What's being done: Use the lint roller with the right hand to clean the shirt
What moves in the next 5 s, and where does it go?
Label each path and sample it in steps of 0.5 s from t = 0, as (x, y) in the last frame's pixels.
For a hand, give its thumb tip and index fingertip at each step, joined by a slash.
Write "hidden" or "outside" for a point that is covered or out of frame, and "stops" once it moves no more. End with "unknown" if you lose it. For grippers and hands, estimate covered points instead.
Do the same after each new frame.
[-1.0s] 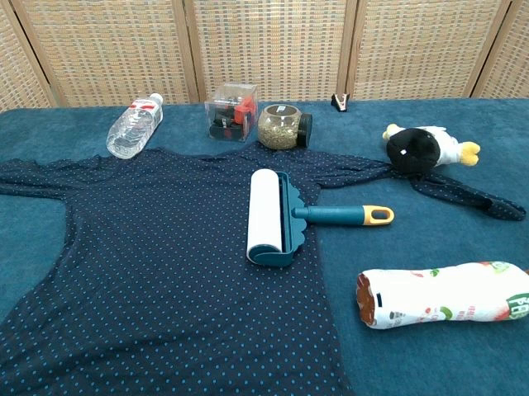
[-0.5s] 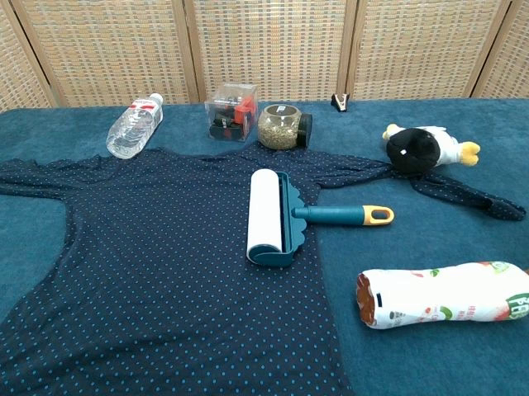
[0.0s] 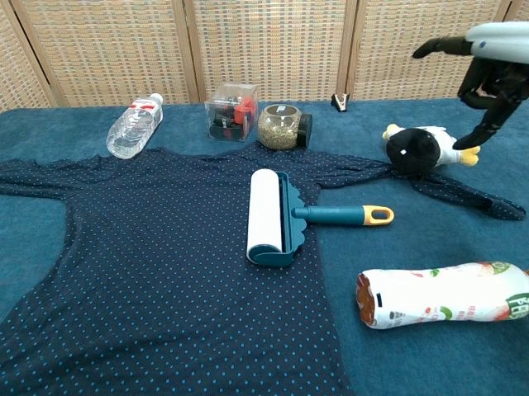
teal lint roller with white roll: (293, 217) (293, 217) (293, 217) (293, 217) (293, 216) (282, 189) (222, 192) (198, 216) (238, 209) (290, 186) (261, 203)
five-fingered robot hand: (455, 146)/(414, 56) (356, 202)/(334, 152) (341, 220)/(323, 191) (337, 230)/(323, 206) (336, 230)/(324, 209) (327, 194)/(311, 170) (269, 180)/(247, 157) (238, 197)/(214, 180) (274, 193)/(250, 176) (323, 169)/(299, 153) (295, 185)/(270, 168)

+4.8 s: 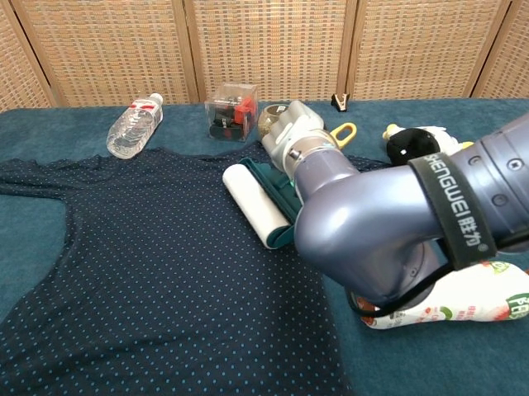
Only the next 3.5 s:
teal lint roller with white roll: (281, 191) (232, 220) (249, 214) (301, 189) (289, 195) (238, 216) (246, 224) (258, 220)
five-fingered robot hand: (314, 174)/(289, 157) (267, 201)/(241, 184) (284, 193)/(257, 177) (334, 170)/(308, 155) (323, 177)/(297, 161) (271, 196)/(245, 180) (279, 209)/(251, 188) (341, 182)/(279, 102)

